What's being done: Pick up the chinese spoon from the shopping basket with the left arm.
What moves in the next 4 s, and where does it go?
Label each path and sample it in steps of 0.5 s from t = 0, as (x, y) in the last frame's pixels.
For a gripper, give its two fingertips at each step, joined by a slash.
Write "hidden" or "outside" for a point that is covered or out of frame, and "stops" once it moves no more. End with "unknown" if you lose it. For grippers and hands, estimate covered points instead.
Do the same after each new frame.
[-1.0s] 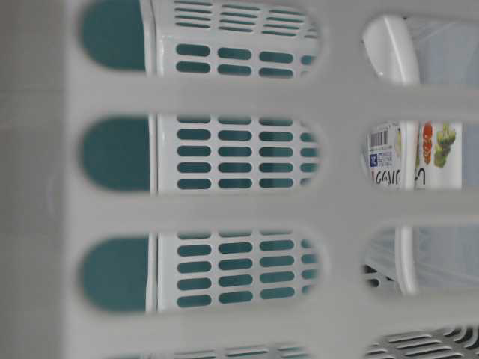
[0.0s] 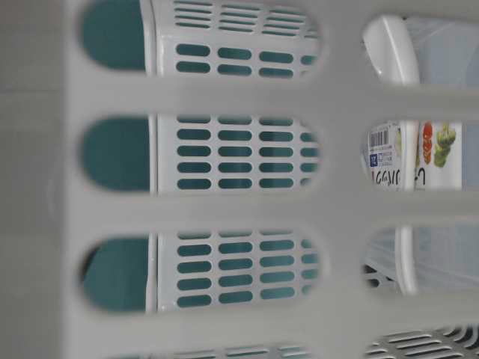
white plastic lid: (395, 156) (395, 156) (395, 156) (401, 156) (308, 153) hidden hidden hidden hidden
black and white gripper: outside (323, 159)/(333, 168) (415, 150)/(408, 168) (437, 149)/(429, 161) (321, 144)/(322, 153) outside outside outside outside

